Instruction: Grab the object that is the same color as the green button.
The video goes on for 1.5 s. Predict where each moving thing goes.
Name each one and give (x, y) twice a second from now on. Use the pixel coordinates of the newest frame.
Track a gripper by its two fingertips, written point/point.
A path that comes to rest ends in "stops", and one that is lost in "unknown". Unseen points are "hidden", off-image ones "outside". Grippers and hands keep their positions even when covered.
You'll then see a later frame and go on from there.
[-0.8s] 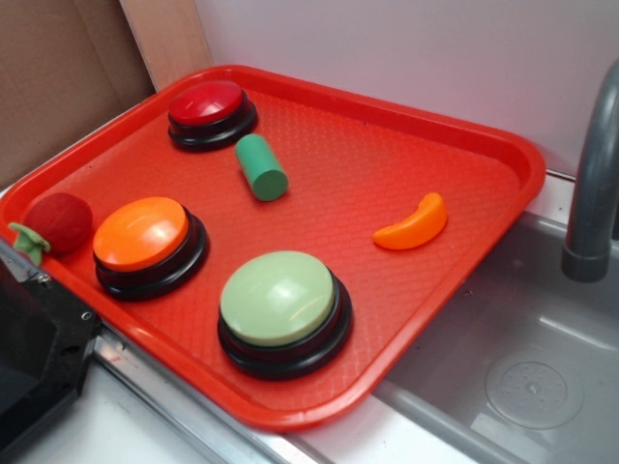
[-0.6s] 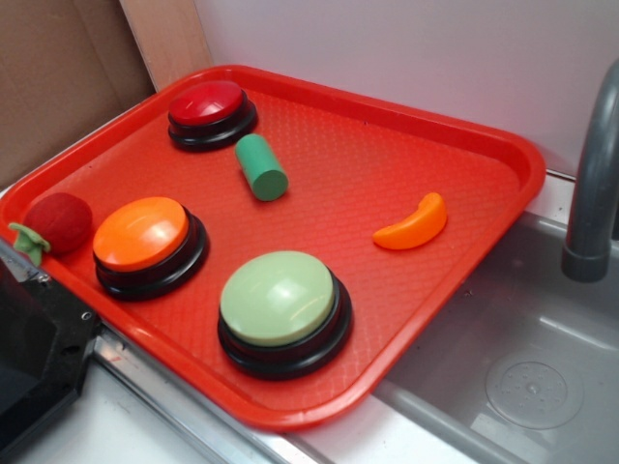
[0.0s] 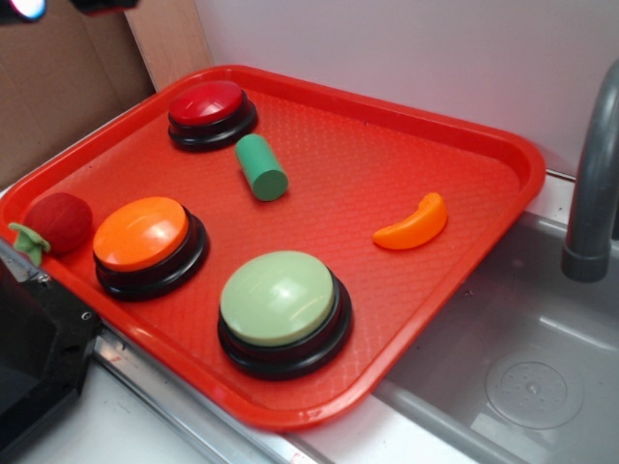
robot's right gripper: (43, 30)/(116, 20) (171, 106)/(252, 85) (228, 164)/(300, 151) (232, 186)/(298, 172)

